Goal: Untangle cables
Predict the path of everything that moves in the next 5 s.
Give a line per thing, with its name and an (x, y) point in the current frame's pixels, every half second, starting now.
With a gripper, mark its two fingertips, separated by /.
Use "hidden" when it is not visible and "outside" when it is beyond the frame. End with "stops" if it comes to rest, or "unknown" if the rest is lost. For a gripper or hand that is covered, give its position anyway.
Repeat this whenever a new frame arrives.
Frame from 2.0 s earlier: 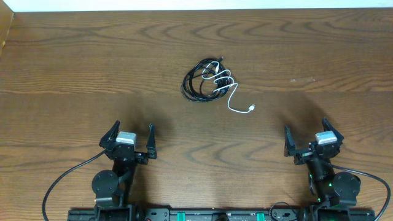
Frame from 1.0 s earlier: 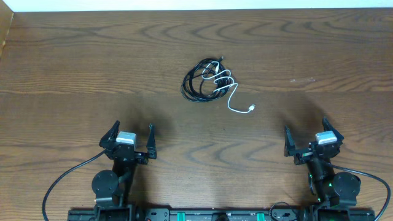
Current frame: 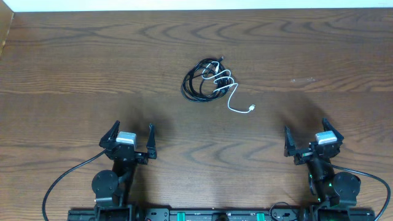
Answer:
robot's left gripper: (120, 122)/(152, 127) (120, 122)/(152, 127) (120, 122)/(152, 127) (120, 122)/(152, 127) (120, 122)/(152, 127) (120, 122)/(152, 127) (118, 120)/(150, 125) (119, 118)/(152, 124) (126, 119)/(157, 126) (135, 95)/(165, 106) (136, 74)/(165, 80)

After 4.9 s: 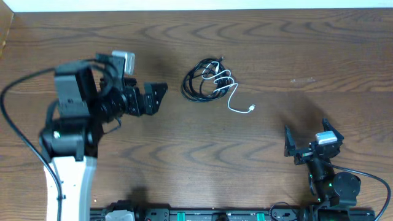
robot's left gripper: (137, 79)/(165, 85) (138, 81)/(166, 87) (136, 82)/(165, 87) (130, 83)/(161, 86) (130, 83)/(160, 85) (127, 85)/(157, 83) (132, 79)/(166, 76) (143, 68)/(176, 68) (152, 67)/(181, 67) (166, 65)/(193, 66) (187, 64)/(206, 68)
robot's right gripper: (286, 127)/(320, 119) (278, 131)/(311, 119) (265, 143)/(289, 127) (270, 123)/(293, 112) (273, 108)/(298, 100) (273, 101)/(296, 92) (272, 101)/(295, 92) (272, 102)/(296, 94) (274, 102)/(298, 94) (277, 98)/(301, 95) (276, 96)/(300, 96)

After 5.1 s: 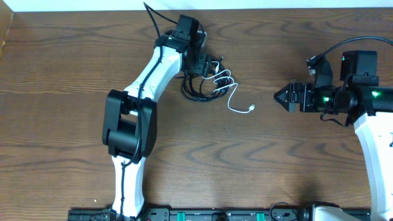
black coiled cable: (205, 80) (205, 78) (205, 75) (205, 72) (208, 88) (212, 104) (208, 103) (195, 102) (182, 102) (198, 96) (214, 90)
white USB cable: (226, 85) (224, 81) (221, 76) (219, 72) (222, 92) (225, 112) (222, 112) (210, 106) (198, 100) (213, 96) (229, 92)
robot's left gripper: (188, 64)/(207, 68) (192, 64)/(205, 67) (197, 65)/(198, 65) (195, 54)/(197, 54) (205, 70)/(206, 70) (214, 84)/(215, 84) (215, 83)/(216, 83) (199, 76)/(200, 76) (195, 81)/(196, 81) (211, 77)/(212, 77) (217, 64)/(218, 63)
robot's right gripper: (276, 96)/(300, 96) (275, 95)/(299, 96) (275, 94)/(299, 94) (252, 90)/(273, 85) (226, 91)/(245, 83) (224, 84)/(242, 79) (223, 87)/(224, 86) (244, 78)/(244, 78) (292, 69)/(292, 69) (264, 79)/(275, 78) (237, 82)/(249, 84)

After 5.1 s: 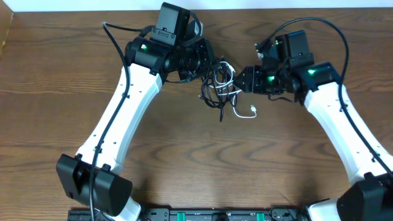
black coiled cable: (217, 88) (217, 91) (217, 93) (218, 93) (224, 93) (223, 99) (209, 109) (204, 114) (207, 116) (222, 119) (222, 119)
white USB cable: (232, 91) (230, 95) (228, 98) (228, 95) (245, 94) (260, 98) (275, 106) (279, 105) (288, 99) (297, 110) (297, 114)
robot's left gripper: (218, 64)/(219, 63) (222, 64)/(223, 64) (224, 65)/(225, 64) (224, 66)/(225, 65) (195, 77)/(196, 76) (183, 95)/(184, 95) (177, 101)/(178, 101) (177, 102)/(178, 102) (176, 102)/(179, 101) (200, 101)/(209, 101) (225, 120)/(239, 123)
robot's right gripper: (235, 82)/(247, 83) (225, 79)/(234, 82) (221, 82)/(225, 83) (225, 84)/(225, 84) (262, 78)/(262, 78) (290, 79)/(290, 79) (344, 68)/(344, 68) (344, 74)/(344, 74) (372, 43)/(372, 43) (350, 65)/(350, 65) (349, 65)/(349, 65)

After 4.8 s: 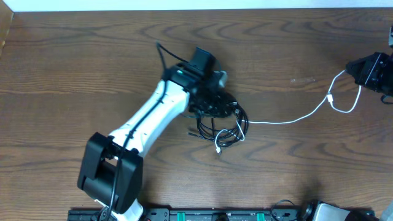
black coiled cable: (222, 119) (222, 120) (222, 120) (219, 111) (218, 110) (210, 101) (219, 99) (239, 105) (242, 106) stops
white USB cable: (297, 114) (297, 114) (297, 116) (253, 114) (242, 105) (234, 83) (229, 68) (231, 71) (230, 81) (227, 93) (225, 104)
robot's left gripper: (217, 112)/(230, 114) (230, 121)/(245, 123) (240, 125)/(241, 125) (242, 92)/(243, 92) (239, 78)/(240, 78) (242, 38)/(243, 38) (240, 22)/(241, 23) (223, 4)/(224, 4) (216, 16)/(217, 17) (221, 44)/(222, 44) (224, 66)/(225, 66)
robot's right gripper: (349, 65)/(349, 65) (349, 66)/(349, 66) (349, 68)/(349, 68) (350, 72)/(350, 72) (337, 83)/(342, 84) (299, 87)/(313, 90) (264, 85)/(283, 82) (236, 90)/(254, 82) (232, 89)/(244, 84) (240, 79)/(258, 71) (229, 85)/(242, 70)

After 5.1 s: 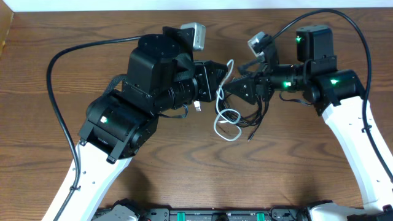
white USB cable: (224, 106) (234, 100) (273, 75) (335, 83) (386, 49) hidden hidden hidden (361, 45) stops
robot's left gripper: (225, 69)/(226, 69) (225, 74)/(227, 74) (197, 66)/(217, 65) (195, 67)/(216, 66) (196, 68)/(216, 67) (196, 69)/(216, 67) (195, 68)/(215, 66) (200, 69)/(219, 67) (200, 70)/(219, 68) (207, 77)/(226, 78) (219, 97)/(232, 96)
robot's right gripper: (226, 86)/(237, 71) (234, 72)/(234, 72) (303, 51)/(303, 51) outside outside outside outside (369, 21)/outside (369, 16)/(392, 36) (308, 43)/(328, 57) (303, 50)/(326, 62)

